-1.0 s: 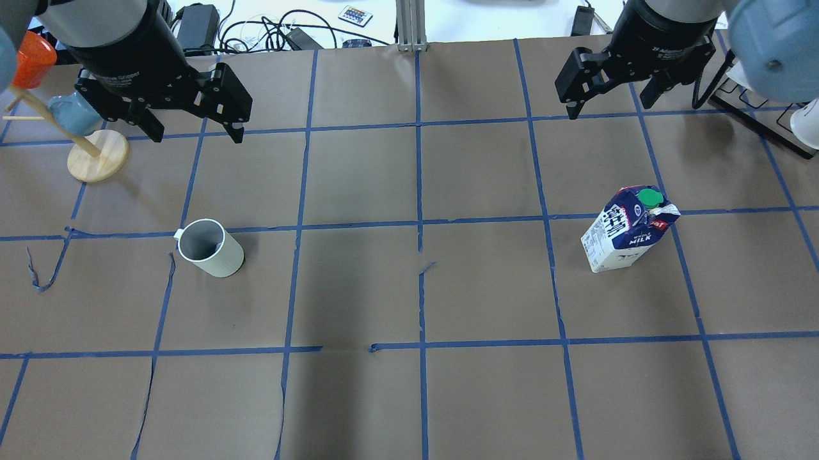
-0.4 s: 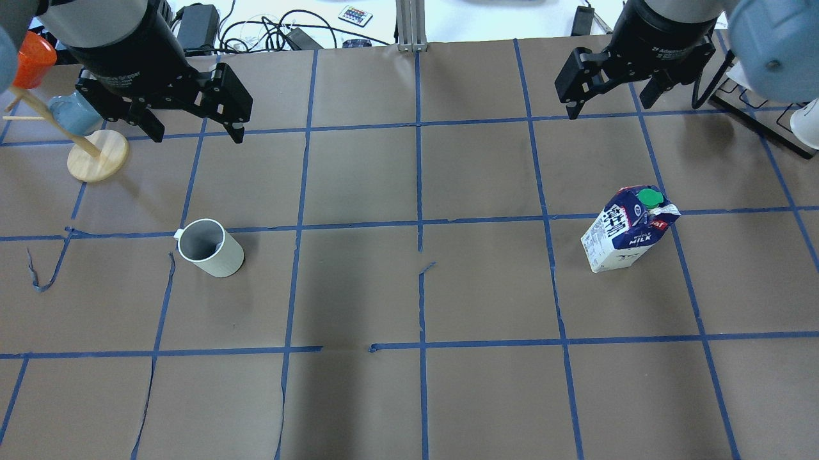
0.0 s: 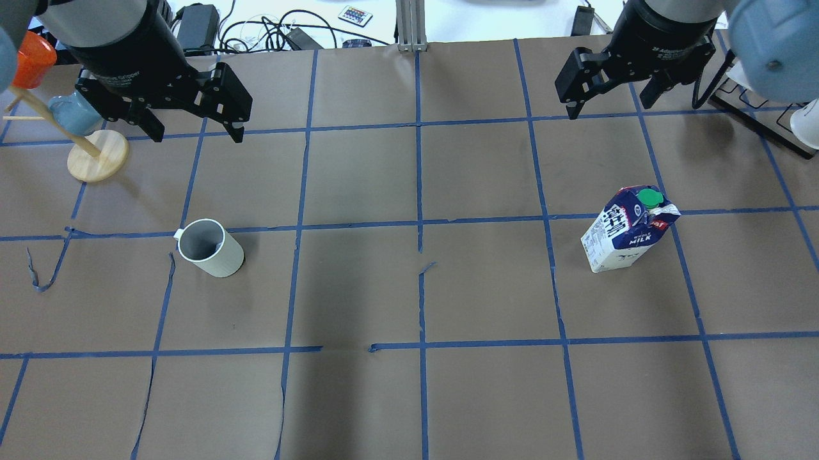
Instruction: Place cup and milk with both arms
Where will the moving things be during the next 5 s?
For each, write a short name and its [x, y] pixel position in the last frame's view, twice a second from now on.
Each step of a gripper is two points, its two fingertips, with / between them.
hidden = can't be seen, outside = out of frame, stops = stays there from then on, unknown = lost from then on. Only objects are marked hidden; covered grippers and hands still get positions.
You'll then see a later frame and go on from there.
robot's left gripper: [165, 137]/[238, 136] [166, 137]/[239, 136] [167, 137]/[240, 137] [164, 136]/[237, 135] [164, 136]/[237, 135] [168, 139]/[240, 139] [181, 166]/[248, 167] [197, 219]/[250, 220] [204, 249]/[250, 253] [225, 254]/[242, 255] [231, 237]/[233, 237]
robot's right gripper: [573, 113]/[641, 103] [574, 113]/[641, 103] [574, 113]/[641, 103] [574, 113]/[642, 103] [574, 113]/[642, 103] [574, 113]/[642, 104] [572, 132]/[637, 124] [590, 175]/[647, 167] [619, 198]/[673, 191] [620, 204]/[672, 197] [621, 209]/[660, 204]

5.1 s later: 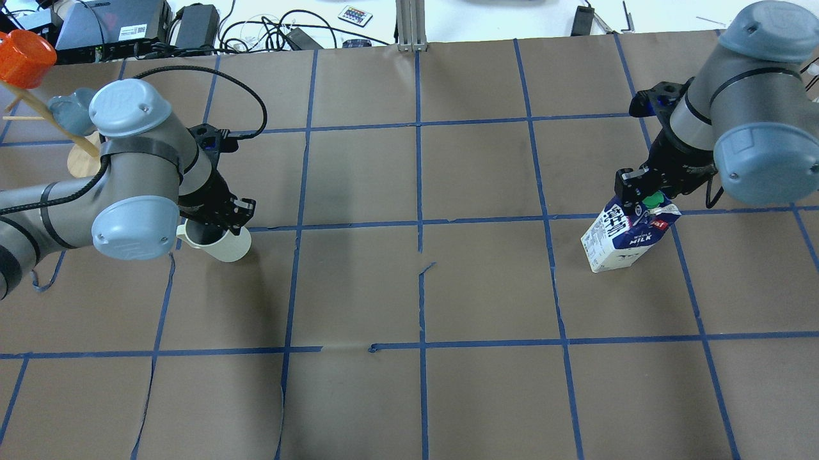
white mug: [218, 235] [305, 215] [393, 195] [412, 190] stops
blue and white milk carton: [627, 230] [638, 217] [642, 182] [617, 167] [583, 158] [536, 160] [487, 162] [460, 168] stops
robot's left gripper: [237, 230]/[239, 230] [327, 202]/[329, 201] [414, 176]/[416, 175] [419, 176]/[433, 168] [366, 150]/[411, 133] [256, 143]/[313, 140] [193, 150]/[261, 154] [191, 153]/[259, 157] [188, 153]/[257, 156] [188, 153]/[257, 156] [187, 148]/[256, 148]
robot's right gripper: [625, 210]/[656, 206] [637, 197]/[653, 194] [642, 158]/[659, 156] [620, 144]/[634, 142] [588, 136]/[602, 135] [499, 128]/[512, 128] [467, 135]/[479, 136] [454, 147]/[466, 148] [452, 153]/[465, 153] [438, 147]/[484, 149] [484, 111]/[539, 108]

